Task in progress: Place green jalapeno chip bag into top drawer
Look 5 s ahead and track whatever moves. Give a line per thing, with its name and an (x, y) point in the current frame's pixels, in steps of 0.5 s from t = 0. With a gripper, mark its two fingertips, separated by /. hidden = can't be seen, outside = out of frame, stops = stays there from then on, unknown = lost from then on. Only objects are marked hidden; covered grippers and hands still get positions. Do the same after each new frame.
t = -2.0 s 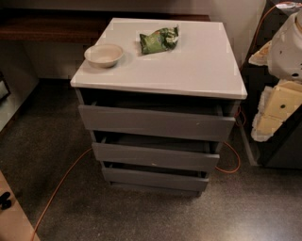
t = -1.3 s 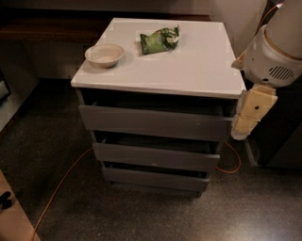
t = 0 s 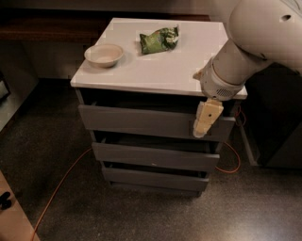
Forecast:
gray drawer: (158, 106) (158, 106) (158, 106) (158, 106) (158, 106) (158, 107) (158, 108) (157, 114) (157, 117) (157, 118) (157, 120)
robot gripper: (198, 135)/(194, 76) (185, 141)/(182, 86) (173, 146)/(169, 95) (165, 146)/(162, 99) (159, 144)/(157, 100) (154, 139)/(155, 105) (150, 128)/(151, 118) (150, 133)/(151, 125) (150, 138)/(151, 129) (150, 139)/(151, 131) (150, 142)/(151, 133)

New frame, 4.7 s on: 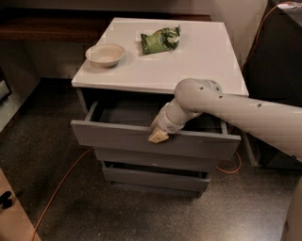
gray drawer: (157, 119) (157, 121) (157, 123) (156, 125) (155, 127) (155, 130) (154, 137) (154, 139) (154, 141) stops
robot gripper: (150, 140)/(151, 131) (150, 143)/(151, 135) (151, 146)/(152, 137) (152, 149)/(153, 140) (152, 154)/(155, 143) (152, 161)/(155, 148) (153, 166)/(155, 157) (153, 170)/(156, 160) (153, 172)/(156, 162) stops

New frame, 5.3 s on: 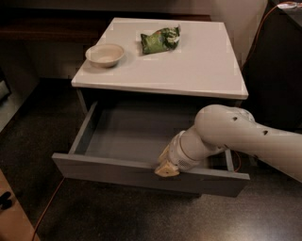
robot gripper: (156, 172)/(158, 164) (161, 159)/(163, 138) (165, 156)/(171, 100) (166, 126)/(176, 80) (166, 97)/(182, 61) (163, 91)/(181, 56) (160, 85)/(180, 51) (155, 75)/(175, 43) (150, 61)/(171, 34) (147, 55)/(170, 31) (145, 53)/(168, 31)

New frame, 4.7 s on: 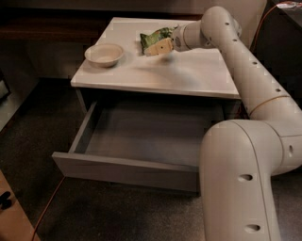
green jalapeno chip bag: (159, 40) (159, 40) (159, 40) (159, 39) (157, 38) (153, 37) (149, 36) (150, 35) stops
robot gripper: (146, 53)/(169, 31) (145, 52)/(168, 31) (144, 53)/(167, 32) (144, 52)/(166, 31) (142, 50)/(162, 31) (140, 48)/(156, 32) (148, 45)/(155, 36) (159, 42)/(161, 38) (166, 40)/(167, 37) (168, 41)/(170, 38) (166, 43)/(170, 39)

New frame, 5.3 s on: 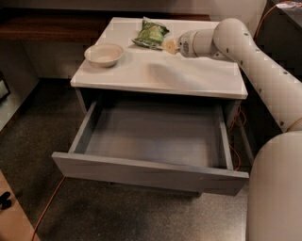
green jalapeno chip bag: (151, 35) (151, 35) (151, 35) (151, 35) (151, 35) (151, 35) (151, 34) (149, 35) (153, 37) (157, 45) (164, 54)
robot gripper: (163, 46)/(170, 40) (151, 52)/(170, 35) (143, 55)/(166, 31) (137, 55)/(159, 32) (132, 53)/(154, 32) (133, 49)/(151, 32) (134, 45)/(149, 33) (145, 40)/(149, 36) (152, 38)/(155, 34) (159, 41)/(161, 38) (171, 46)/(173, 42)

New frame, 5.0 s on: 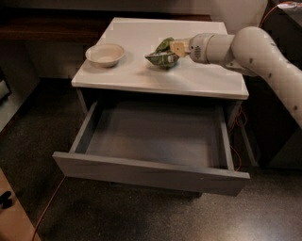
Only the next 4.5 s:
green jalapeno chip bag: (164, 54) (172, 62) (173, 70) (171, 73) (171, 78) (172, 88) (170, 96) (170, 102) (172, 108) (178, 126)
robot gripper: (171, 46)/(173, 42) (178, 53)/(180, 49) (178, 61)/(180, 57) (176, 64)/(178, 60) (176, 69)/(179, 63) (176, 81)/(178, 76) (173, 99)/(176, 95) (173, 109)/(175, 104) (176, 116)/(177, 111) (180, 123)/(182, 118)

